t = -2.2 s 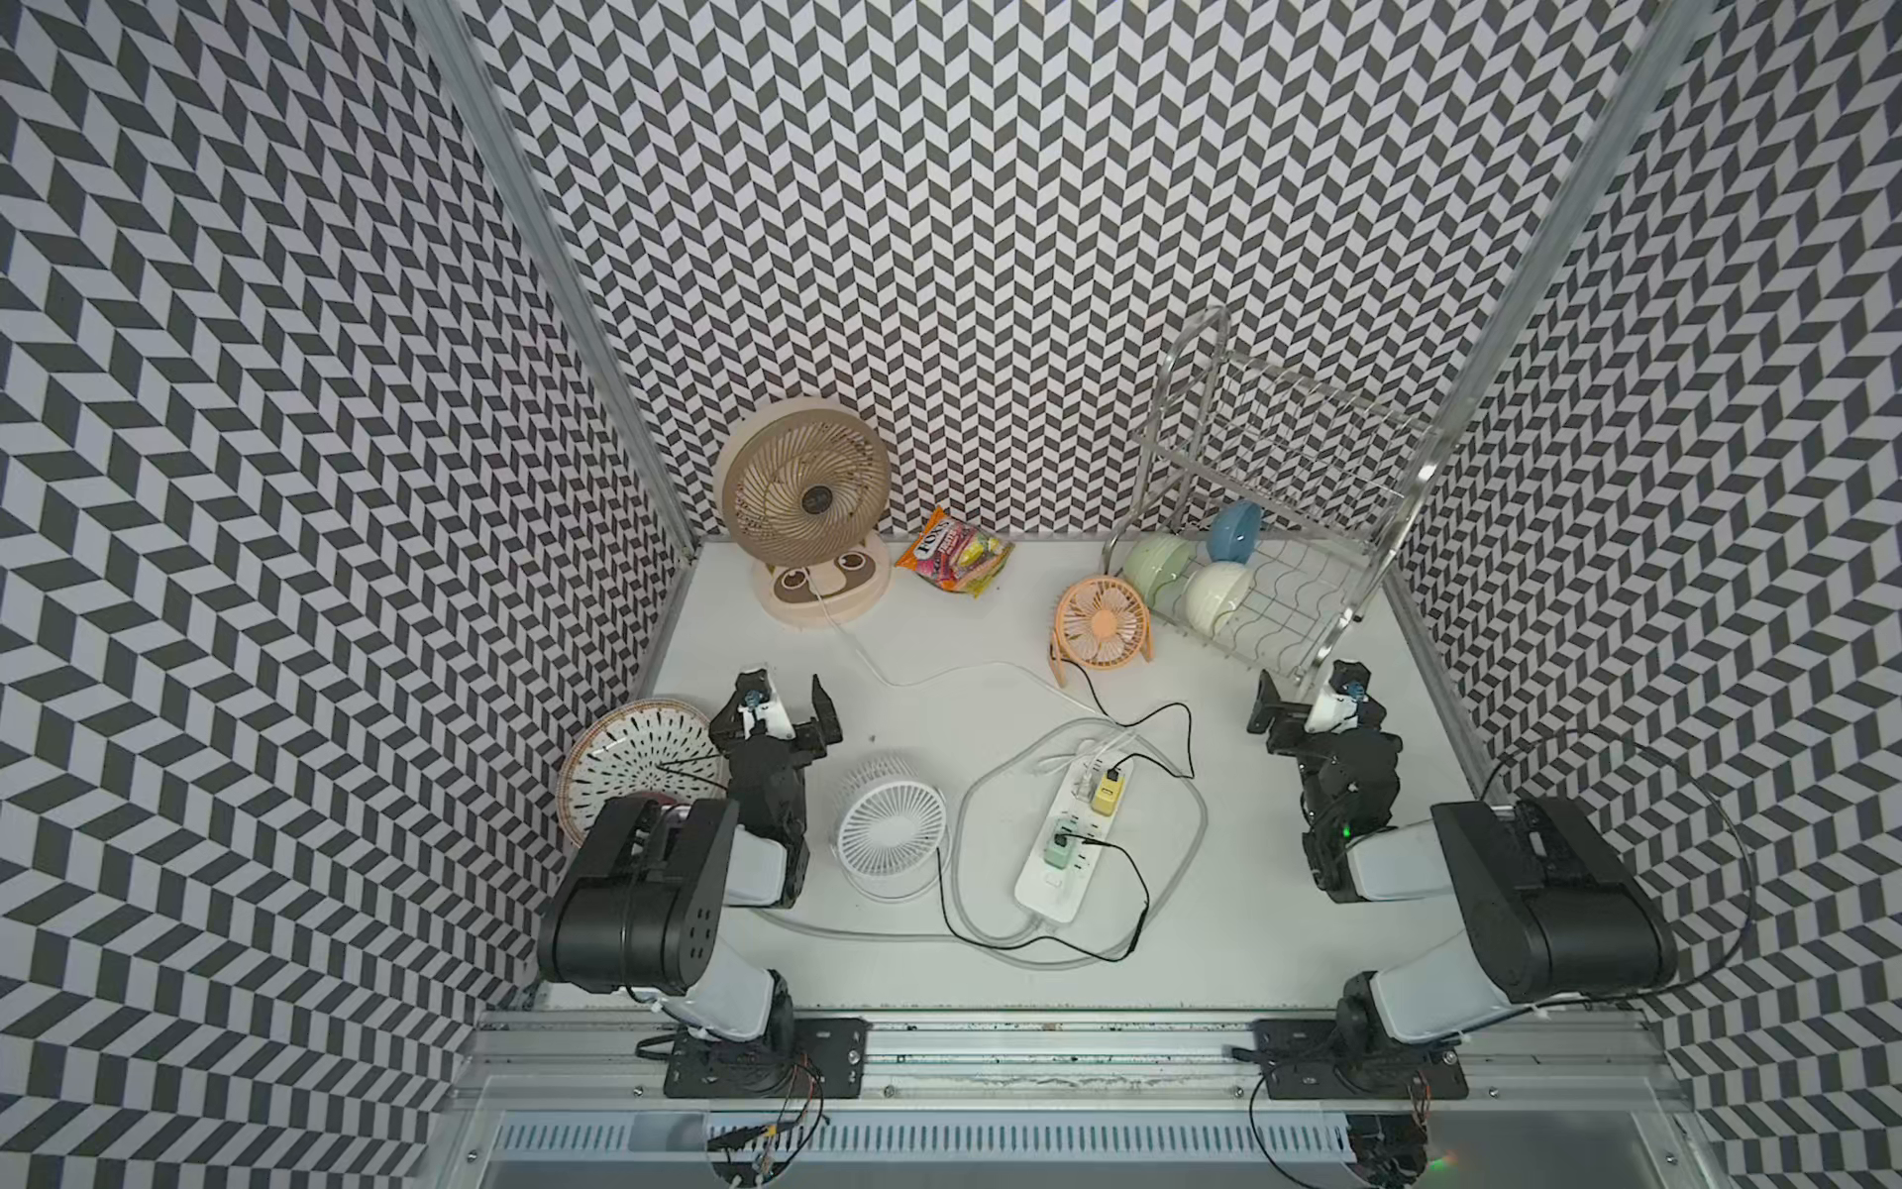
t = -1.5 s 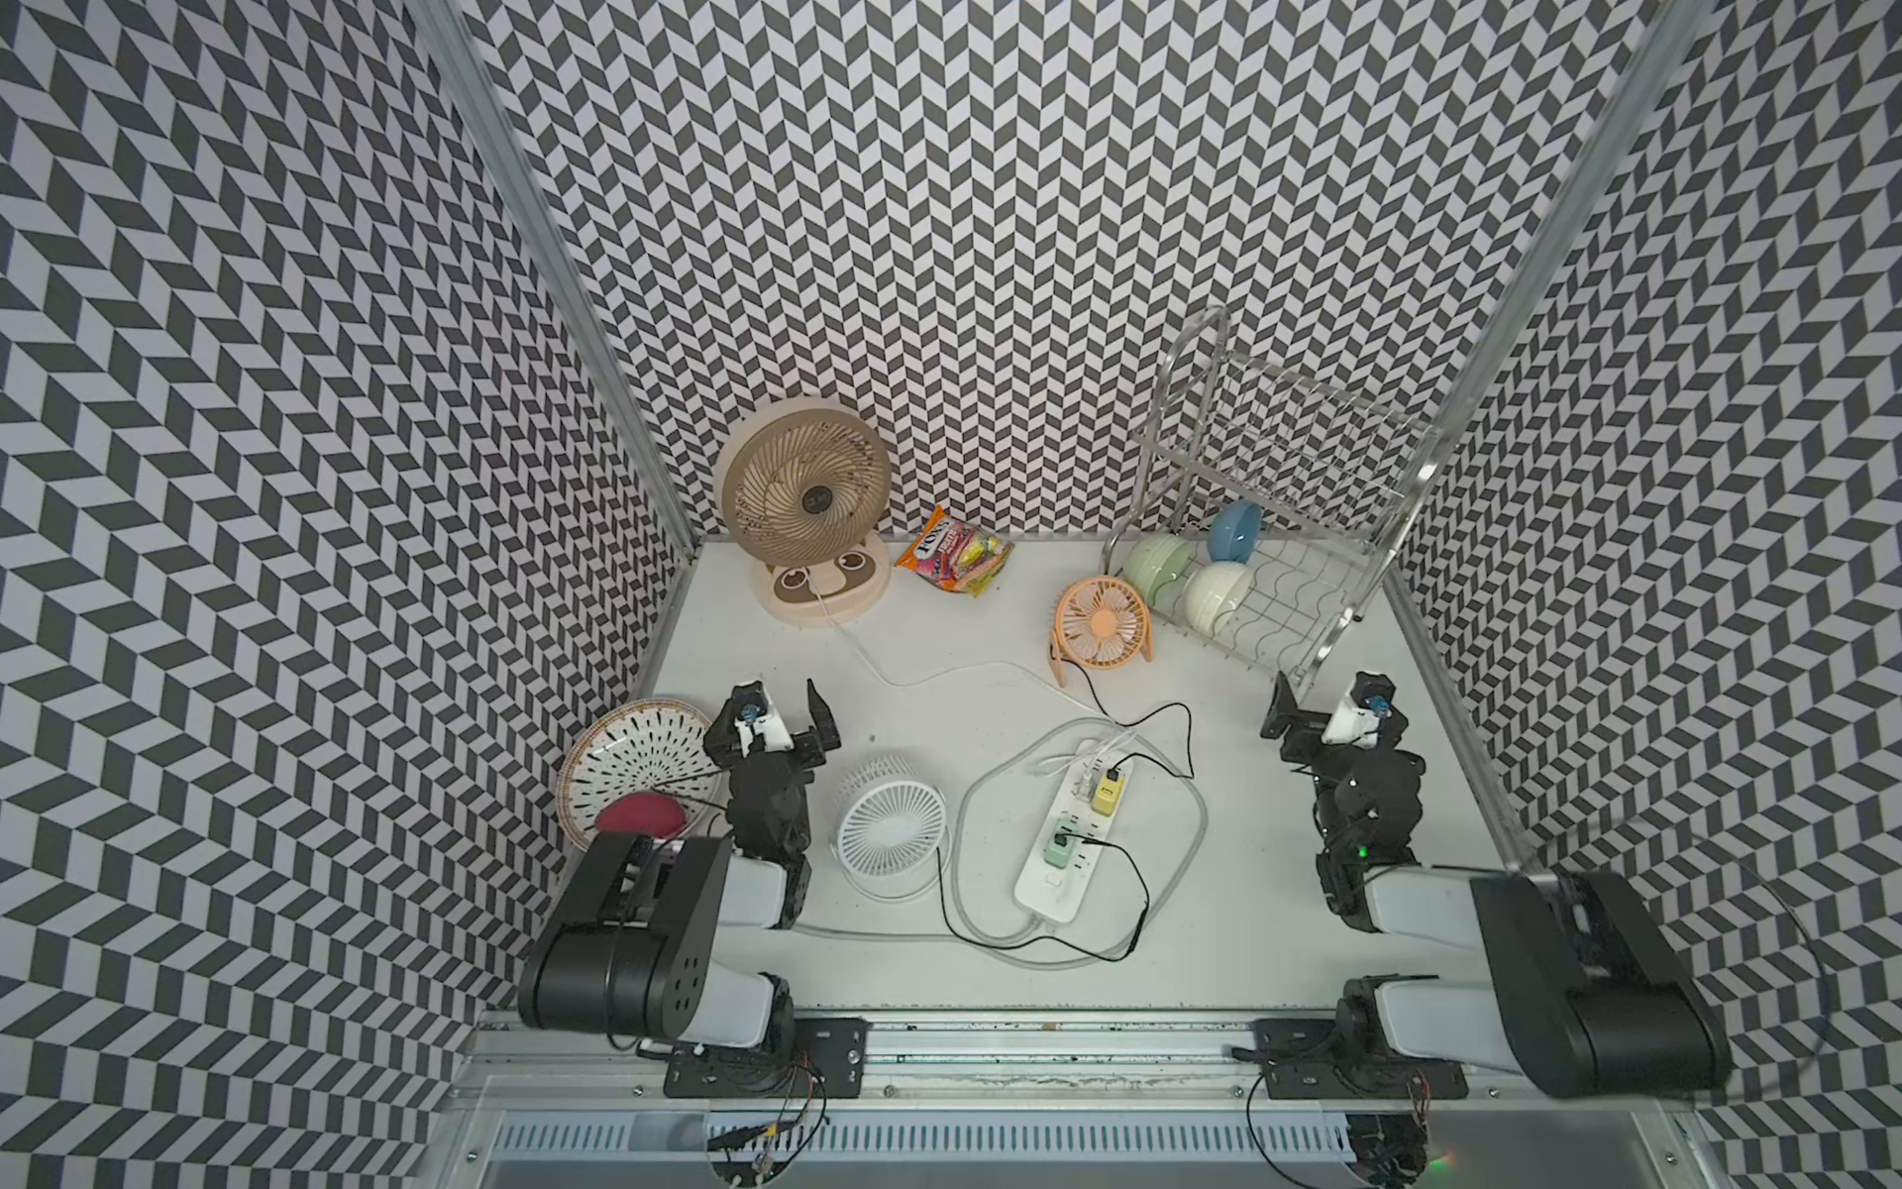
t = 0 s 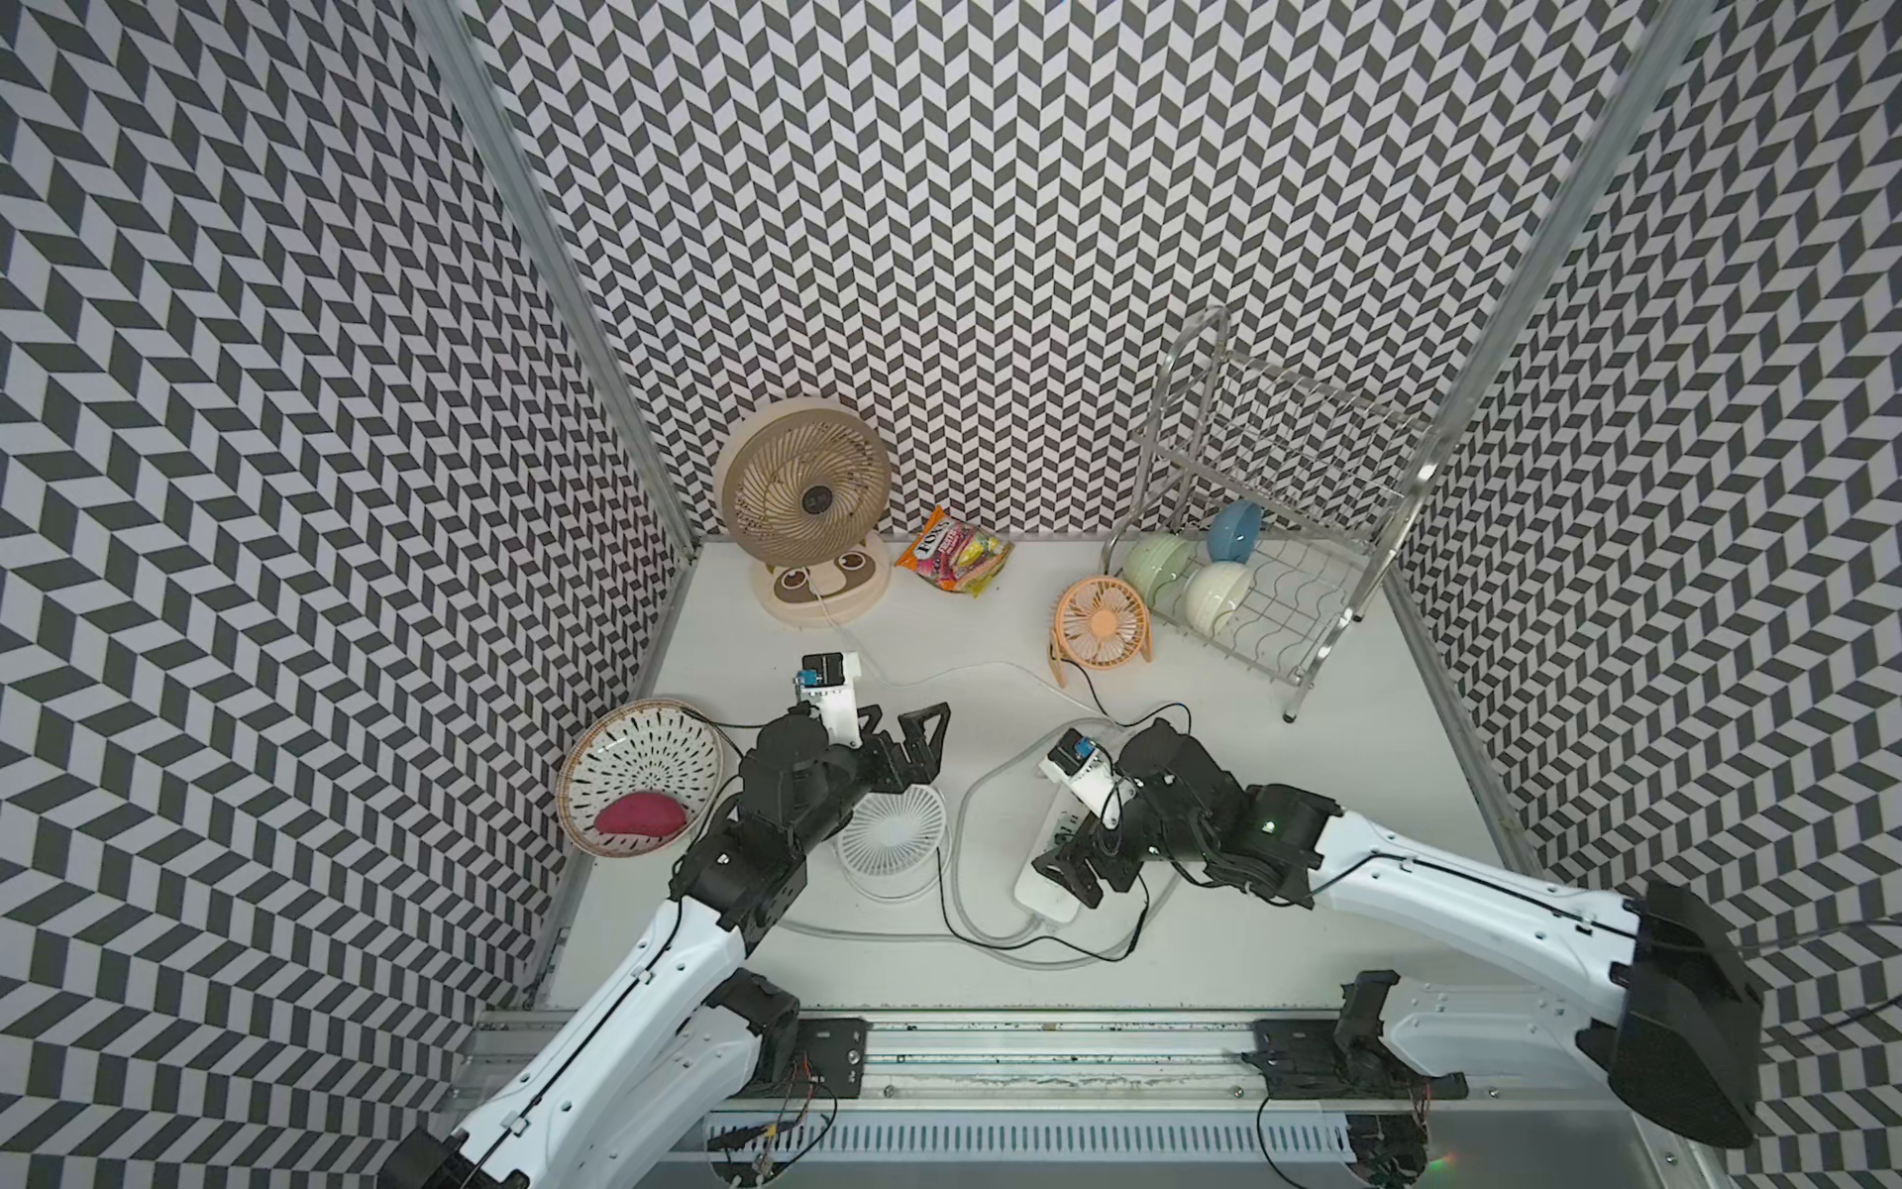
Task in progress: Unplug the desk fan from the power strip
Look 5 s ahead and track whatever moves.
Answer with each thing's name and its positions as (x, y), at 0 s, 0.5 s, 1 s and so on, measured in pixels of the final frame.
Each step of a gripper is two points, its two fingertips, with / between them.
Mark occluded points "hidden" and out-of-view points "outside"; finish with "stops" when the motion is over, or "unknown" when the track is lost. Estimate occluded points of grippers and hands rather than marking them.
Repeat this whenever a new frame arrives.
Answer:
white power strip: (1073, 832) (1073, 832) (1073, 832) (1073, 832) (1073, 832) (1094, 823) (1114, 811) stops
robot's left gripper: (880, 709)/(946, 708) (916, 784)/(967, 776) (932, 764)/(984, 765) (946, 752)/(997, 761) (936, 750)/(988, 757) (959, 766)/(1011, 771) (998, 818)/(1044, 802) (1039, 822)/(1072, 805) (1066, 822)/(1092, 805) (1081, 815)/(1098, 802) (1091, 809)/(1104, 798)
robot's right gripper: (1036, 866)/(1078, 802) (1035, 862)/(1076, 815) (1031, 834)/(1096, 824) (1032, 833)/(1087, 836) (1041, 843)/(1077, 844) (1083, 839)/(1105, 838) (1108, 831)/(1128, 826) (1102, 833)/(1121, 828) (1096, 834)/(1116, 829) (1103, 828)/(1123, 821) (1113, 822)/(1133, 815)

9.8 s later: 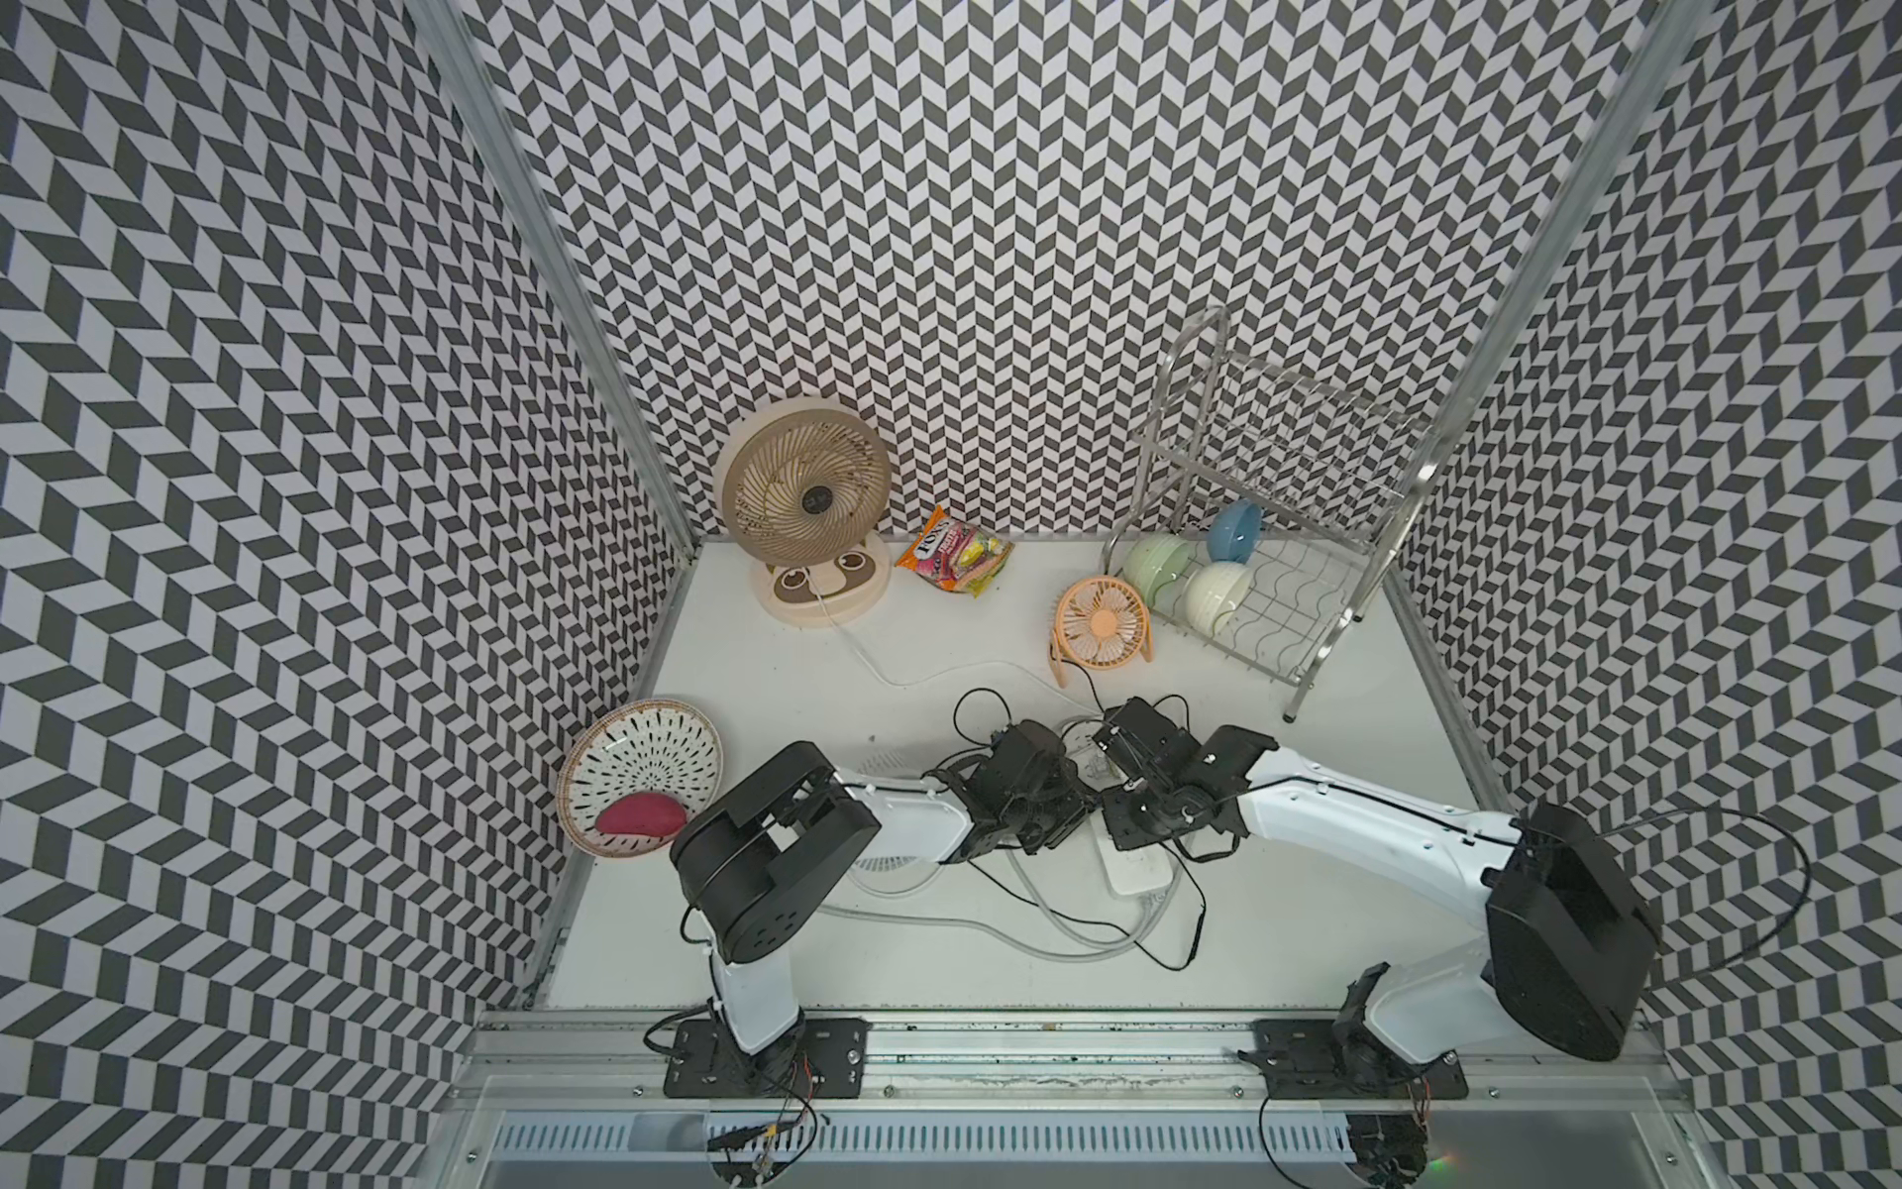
green plug adapter: hidden hidden (1079, 812) (1008, 804) (937, 796) (939, 758) (970, 818) (894, 823) (905, 865) stops
small white desk fan: (892, 832) (892, 832) (892, 832) (892, 832) (892, 832) (892, 826) (888, 823) (863, 798) (848, 788) stops
robot's left gripper: (1081, 821)/(1098, 805) (1080, 818)/(1097, 802) (1068, 811)/(1096, 792) (1060, 706)/(1103, 690) (831, 634)/(871, 605) (754, 656)/(791, 619) (777, 688)/(812, 654) (782, 696)/(816, 662) (802, 692)/(842, 661) (921, 698)/(961, 681) (1030, 775)/(1065, 764)
robot's right gripper: (1113, 824)/(1132, 819) (1072, 840)/(1090, 833) (1113, 789)/(1132, 783) (1110, 790)/(1126, 782) (947, 830)/(952, 814) (938, 774)/(952, 765) (973, 830)/(991, 828) (889, 828)/(905, 825) (891, 821)/(948, 800) (1052, 754)/(1108, 744) (1092, 758)/(1131, 755)

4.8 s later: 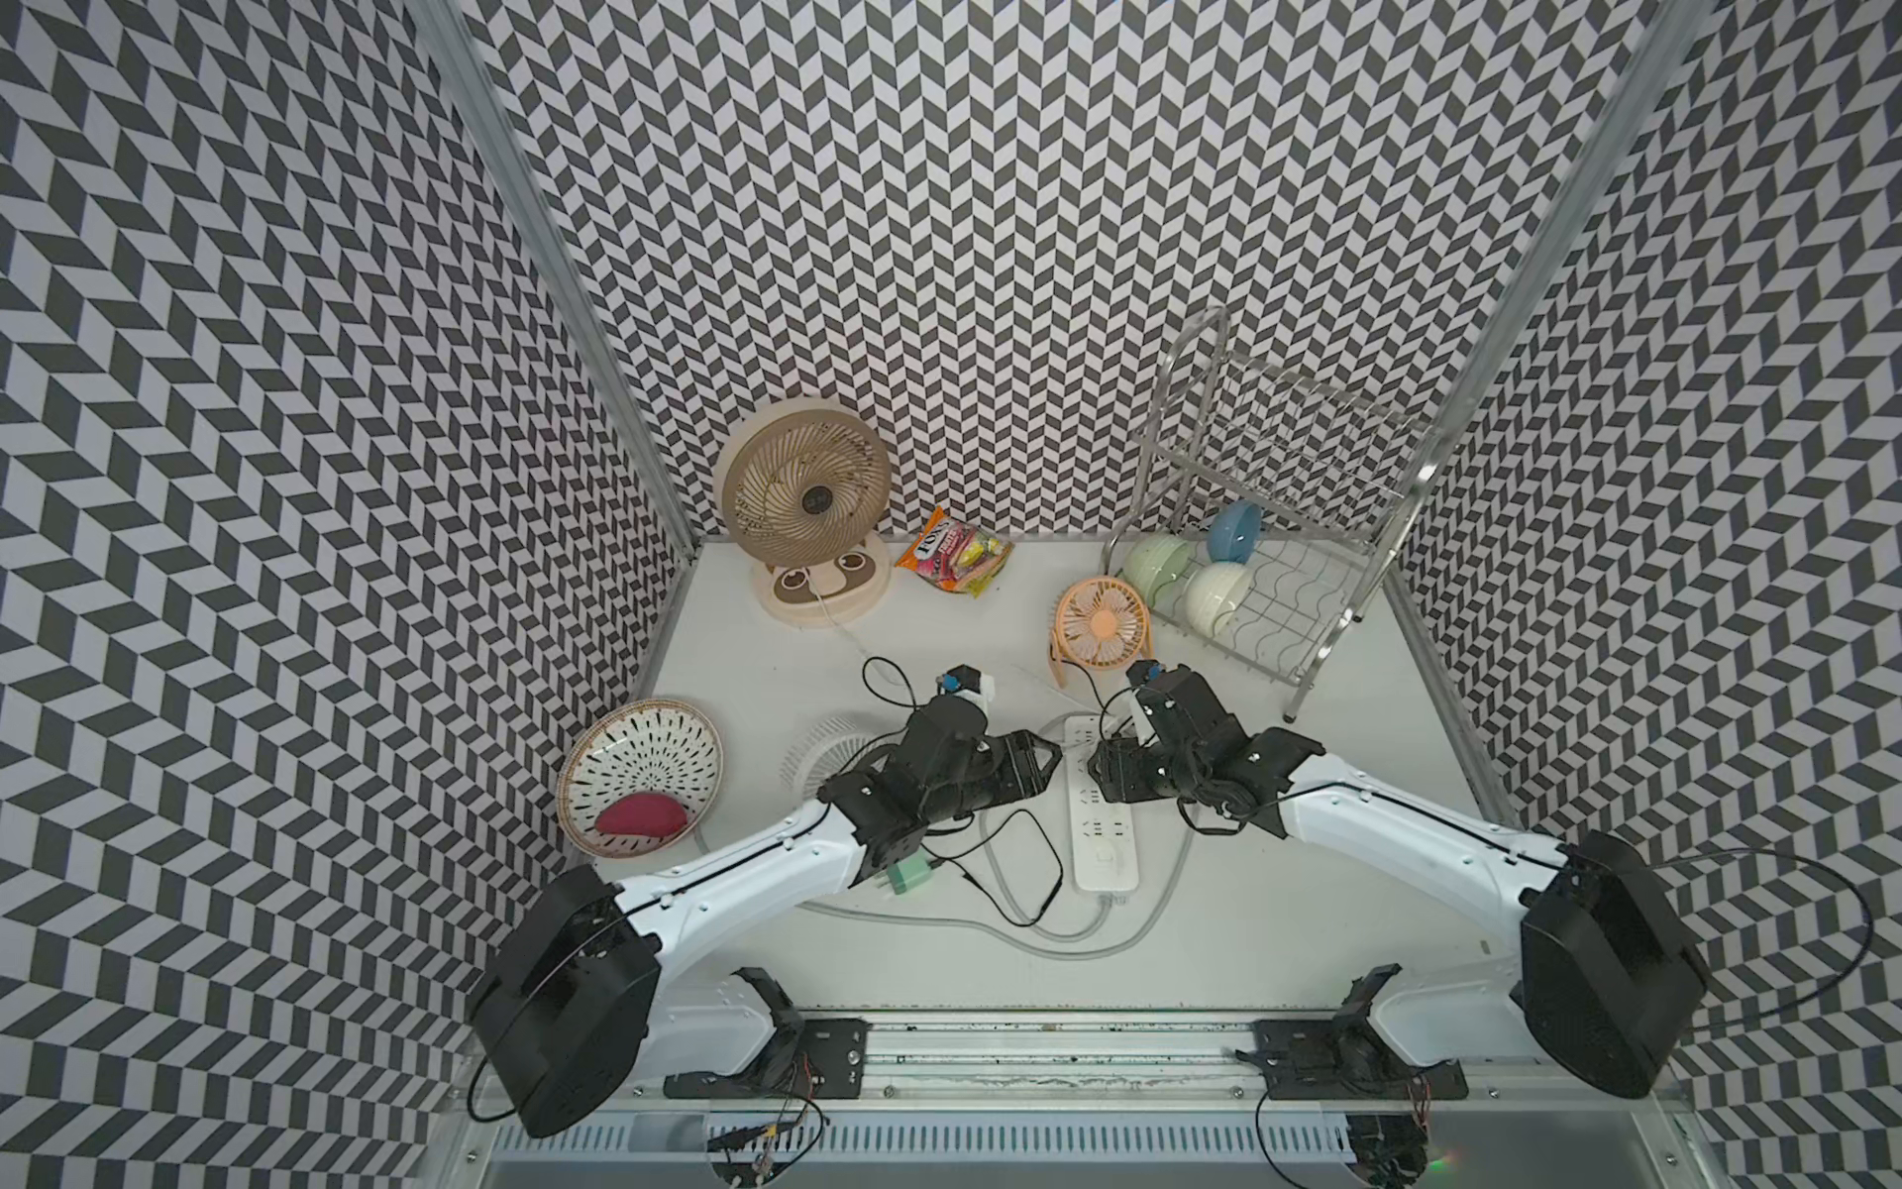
robot's left gripper: (1021, 759)/(1057, 748) (1040, 784)/(1073, 771) (1053, 784)/(1084, 773) (1059, 789)/(1090, 778) (1060, 799)/(1090, 788) (1058, 799)/(1087, 788) (1066, 802)/(1089, 791) stops

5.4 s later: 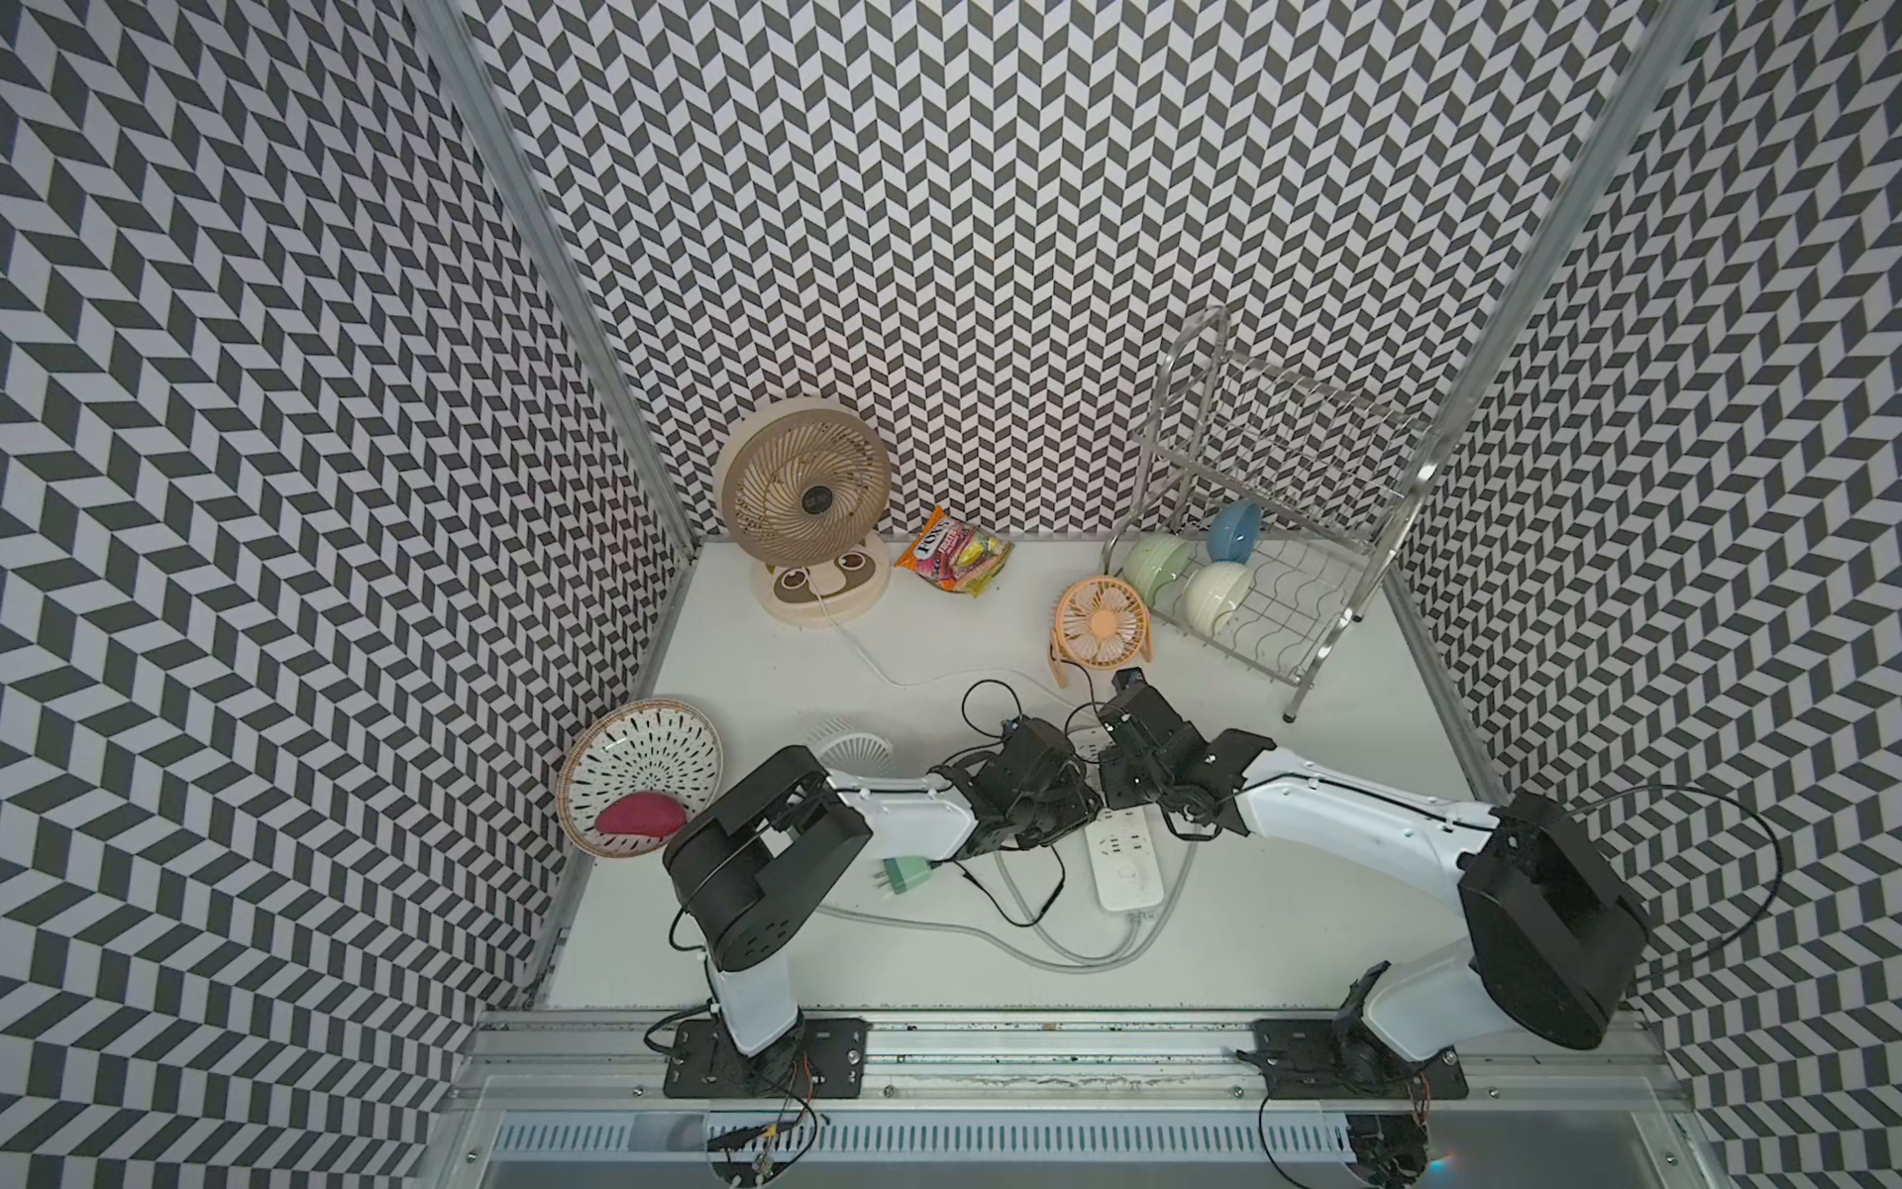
robot's left gripper: (1076, 814)/(1097, 803) (1085, 822)/(1105, 811) (1092, 822)/(1111, 810) (1092, 822)/(1111, 811) (1097, 823)/(1116, 811) (1098, 820)/(1121, 808) (1075, 812)/(1111, 799) (1035, 772)/(1072, 757) (1018, 778)/(1053, 762) (1021, 786)/(1052, 770) (1018, 794)/(1048, 777)
robot's right gripper: (1107, 769)/(1126, 765) (1115, 770)/(1134, 766) (1124, 770)/(1143, 767) (1122, 771)/(1141, 767) (1102, 740)/(1121, 736) (1165, 672)/(1184, 673) (1153, 642)/(1171, 644) (1112, 681)/(1145, 686) (1141, 674)/(1197, 677) (1093, 789)/(1135, 774) (1104, 785)/(1130, 778)

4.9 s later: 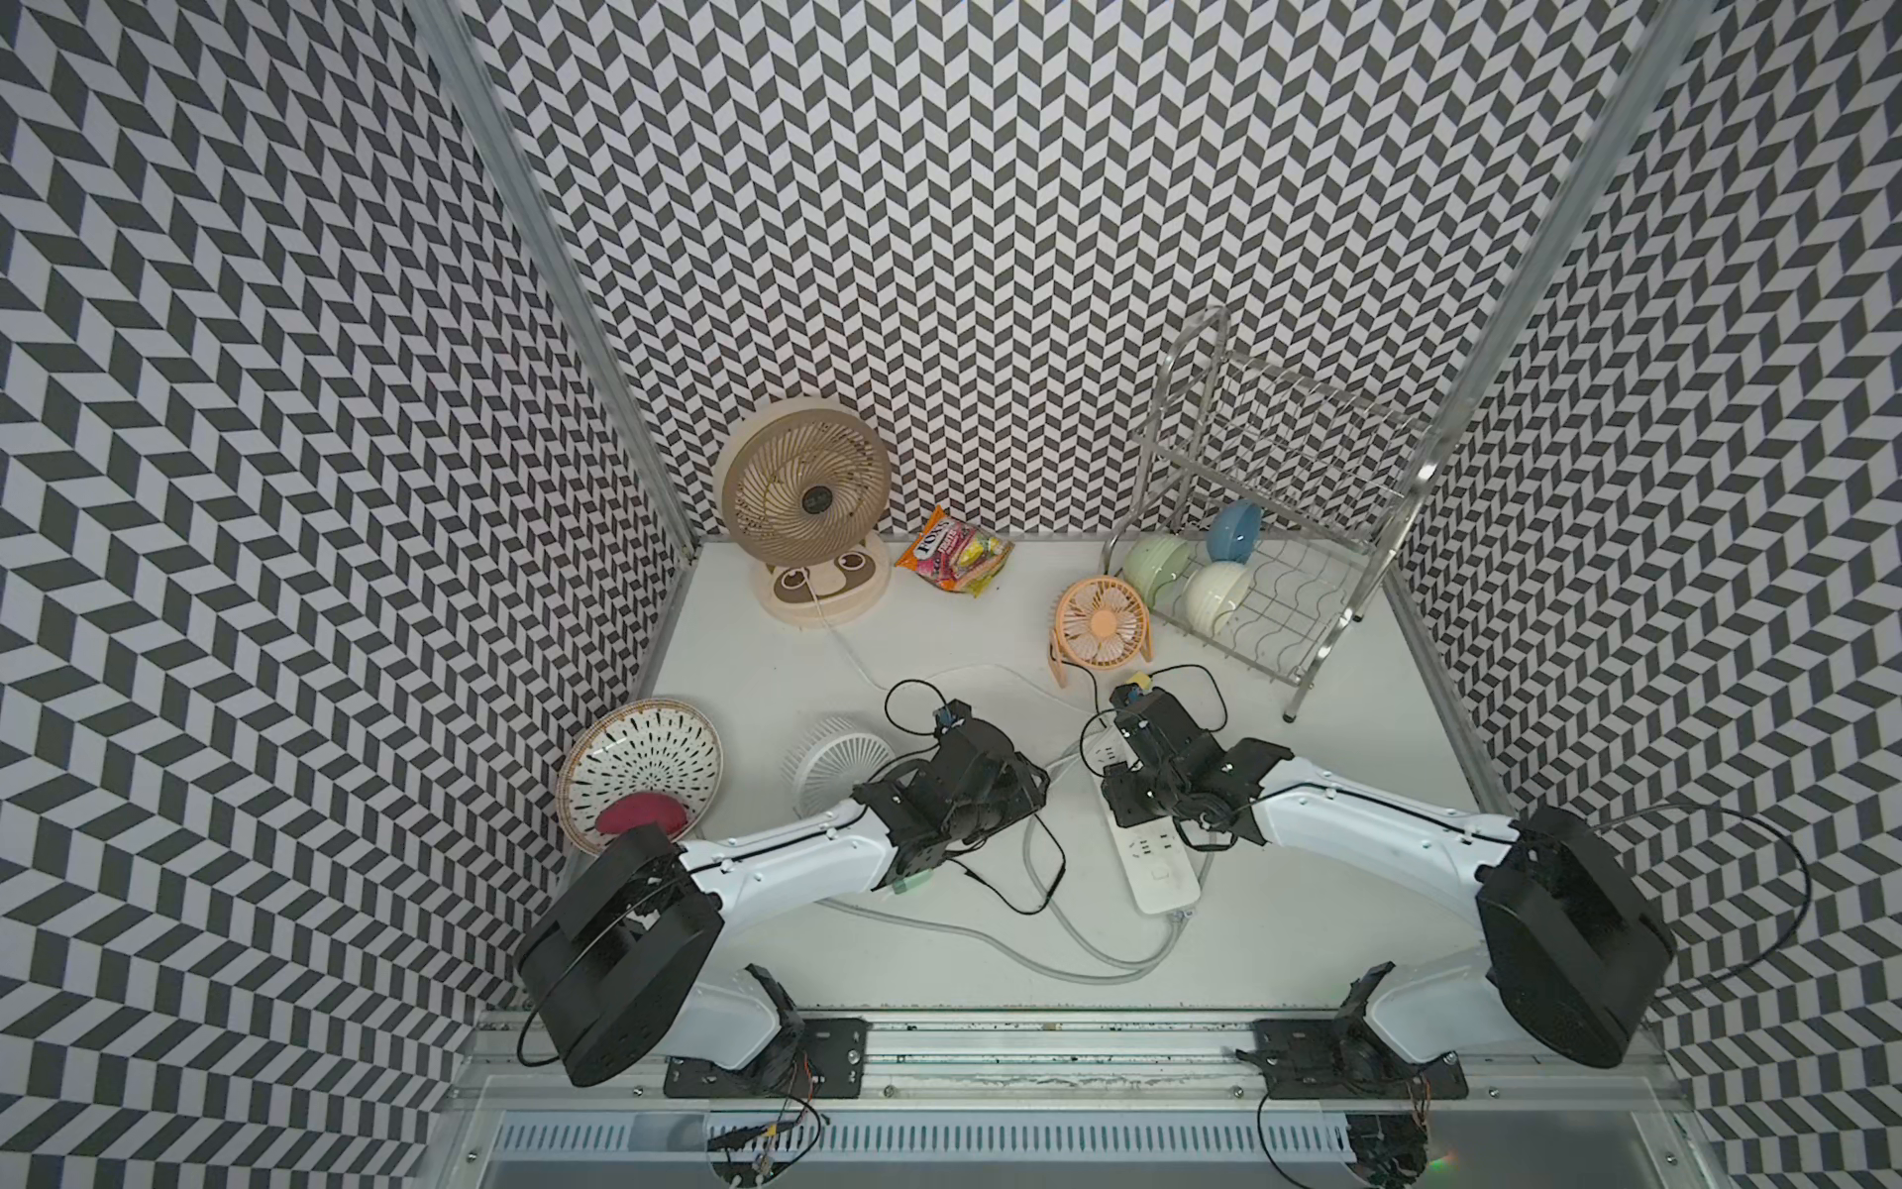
white power strip: (1144, 817) (1141, 820) (1125, 836) (1109, 843) (1100, 847) (1102, 847) (1103, 847) (1103, 847) (1104, 848) stops
robot's left gripper: (1018, 793)/(1048, 777) (1018, 794)/(1047, 777) (1015, 789)/(1044, 772) (1029, 807)/(1058, 792) (1040, 806)/(1065, 793) stops
robot's right gripper: (1104, 790)/(1132, 782) (1110, 771)/(1120, 768) (1086, 786)/(1093, 783) (1074, 792)/(1081, 789) (1068, 796)/(1076, 793) (1072, 792)/(1079, 789) (1071, 779)/(1080, 776) (1060, 780)/(1094, 767) (1073, 796)/(1079, 793) stops

